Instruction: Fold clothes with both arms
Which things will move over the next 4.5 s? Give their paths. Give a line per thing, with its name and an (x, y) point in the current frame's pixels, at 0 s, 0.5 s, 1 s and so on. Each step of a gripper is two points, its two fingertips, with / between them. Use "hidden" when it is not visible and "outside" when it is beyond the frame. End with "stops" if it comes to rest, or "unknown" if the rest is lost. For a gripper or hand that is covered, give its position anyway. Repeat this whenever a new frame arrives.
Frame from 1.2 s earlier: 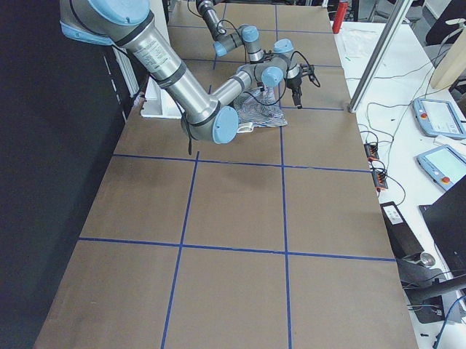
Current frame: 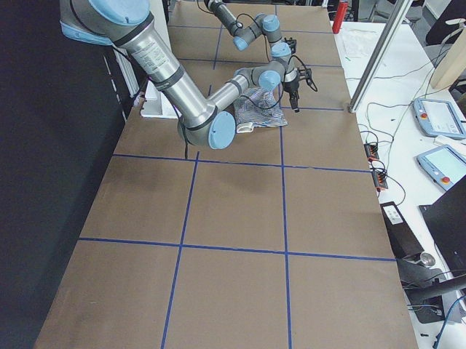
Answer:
robot's left gripper: (285, 69)/(284, 78) (287, 54)/(283, 62) (291, 25)/(284, 34) outside/(282, 6) outside outside outside stops
robot's right gripper: (297, 100)/(298, 112) (301, 117)/(303, 130) (299, 164)/(308, 181) (289, 210)/(299, 233) (273, 231)/(278, 257) (271, 230)/(275, 255) (272, 225)/(277, 249) (271, 226)/(276, 250) stops

